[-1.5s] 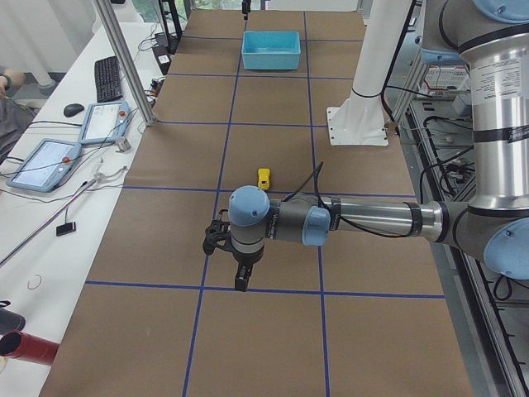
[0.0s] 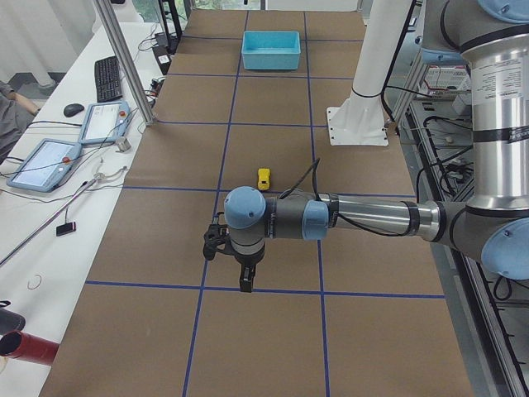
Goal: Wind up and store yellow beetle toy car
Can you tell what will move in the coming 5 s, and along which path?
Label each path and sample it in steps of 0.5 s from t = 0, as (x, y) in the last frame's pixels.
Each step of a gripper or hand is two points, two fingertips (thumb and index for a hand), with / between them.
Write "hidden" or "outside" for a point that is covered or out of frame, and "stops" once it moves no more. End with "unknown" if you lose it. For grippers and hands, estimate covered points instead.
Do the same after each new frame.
robot's left gripper: (249, 286)/(254, 256) (249, 287)/(254, 257) (244, 272)/(249, 243) (231, 219)/(242, 195) (242, 172)/(260, 156) (260, 154)/(281, 145) (265, 144)/(288, 139) (267, 145)/(290, 142) (258, 147)/(280, 146) (253, 152)/(274, 152) (248, 163)/(268, 162)

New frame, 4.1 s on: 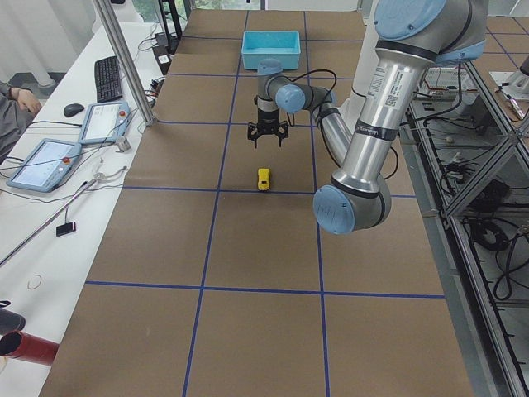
yellow beetle toy car: (264, 179) (264, 179) (264, 179) (264, 179) (264, 179) (264, 178) (264, 178) (265, 176) (266, 171) (268, 165) (269, 161)
robot's left gripper: (256, 148)/(278, 147) (251, 155)/(273, 154) (248, 164)/(268, 163) (253, 171)/(273, 170) (254, 175)/(274, 174) (254, 177)/(274, 175) (258, 177)/(271, 176) (265, 175)/(265, 175) (267, 167)/(267, 167) (268, 164)/(268, 164) (270, 159)/(270, 159)

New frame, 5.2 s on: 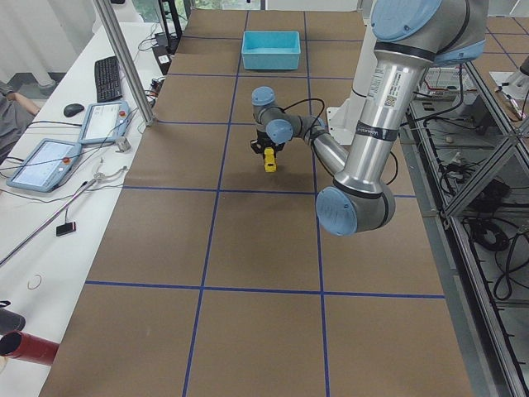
yellow beetle toy car: (269, 160) (267, 161) (268, 165) (268, 168) (269, 172) (268, 175) (268, 178) (268, 181) (267, 185) (267, 189) (266, 191)
person's hand: (36, 110)/(39, 114) (36, 110)/(39, 114) (36, 110)/(39, 114) (36, 110)/(39, 114) (36, 110)/(39, 114) (28, 99)/(32, 103) (19, 88)/(24, 92) (11, 78)/(18, 82) (21, 93)/(26, 97) (31, 107)/(35, 111) (33, 109)/(36, 113)
robot's left gripper: (269, 158)/(269, 158) (267, 159)/(267, 159) (267, 160)/(267, 160) (269, 166)/(269, 166) (269, 169)/(269, 169) (268, 171)/(268, 171) (268, 175)/(268, 175) (267, 177)/(267, 177) (267, 180)/(267, 180) (267, 184)/(267, 184) (267, 187)/(267, 187)

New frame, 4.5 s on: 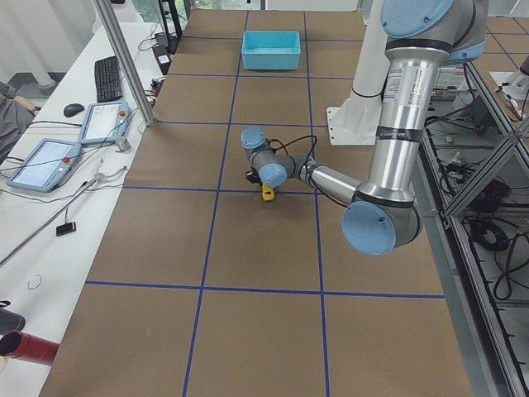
yellow beetle toy car: (267, 189) (266, 192) (265, 194) (264, 197) (264, 202) (264, 207) (263, 213) (261, 219) (260, 222) (263, 188) (266, 146)
robot's left gripper: (267, 185)/(267, 185) (267, 187)/(267, 187) (264, 189)/(264, 189) (264, 192)/(264, 192) (264, 197)/(264, 197) (264, 202)/(264, 202) (263, 208)/(263, 208) (262, 217)/(262, 217) (255, 225)/(267, 225) (247, 227)/(270, 225) (246, 226)/(269, 223)

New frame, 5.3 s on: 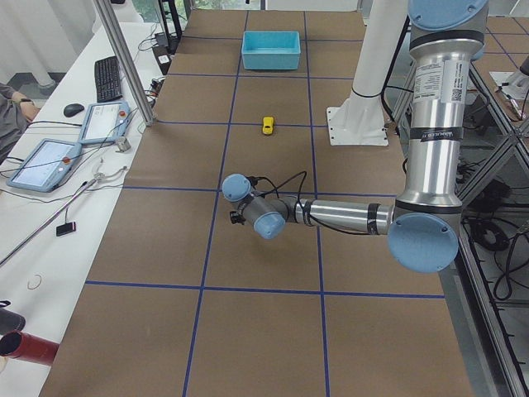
yellow beetle toy car: (268, 125) (268, 122) (268, 119) (269, 117) (269, 117) (269, 117) (269, 117) (269, 117) (267, 116) (265, 113) (264, 112)
person's hand: (29, 117)/(34, 121) outside outside outside outside outside outside (42, 112)/(48, 119) stops
robot's left gripper: (244, 223)/(267, 218) (239, 214)/(259, 202) (232, 225)/(245, 206) (226, 227)/(233, 205) (229, 248)/(230, 223) (243, 277)/(240, 249) (244, 290)/(242, 261) stops
robot's right gripper: (253, 8)/(256, 2) (252, 9)/(254, 3) (248, 13)/(249, 6) (248, 23)/(246, 16) (253, 43)/(246, 38) (261, 58)/(250, 54) (267, 83)/(253, 78) (272, 105)/(257, 100) (269, 121)/(254, 116) (275, 117)/(259, 113) (273, 114)/(257, 109)

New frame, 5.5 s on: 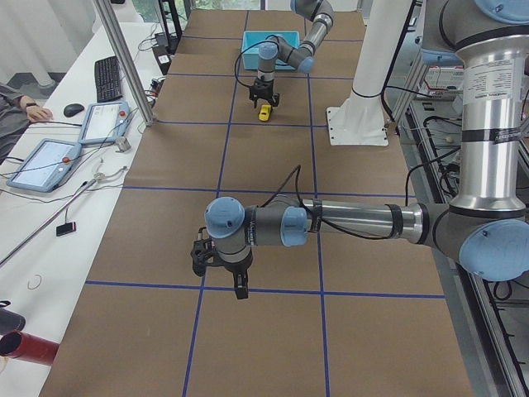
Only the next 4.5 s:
yellow beetle toy car: (264, 112) (262, 111) (266, 83) (271, 52) (273, 40) (273, 45) (273, 49) stops
robot's right gripper: (270, 114)/(255, 109) (267, 113)/(259, 111) (271, 88)/(263, 86) (276, 53)/(269, 52) (284, 41)/(277, 40) (281, 50)/(274, 49) (282, 54)/(275, 53) (286, 45)/(272, 44) (282, 16)/(272, 12) outside

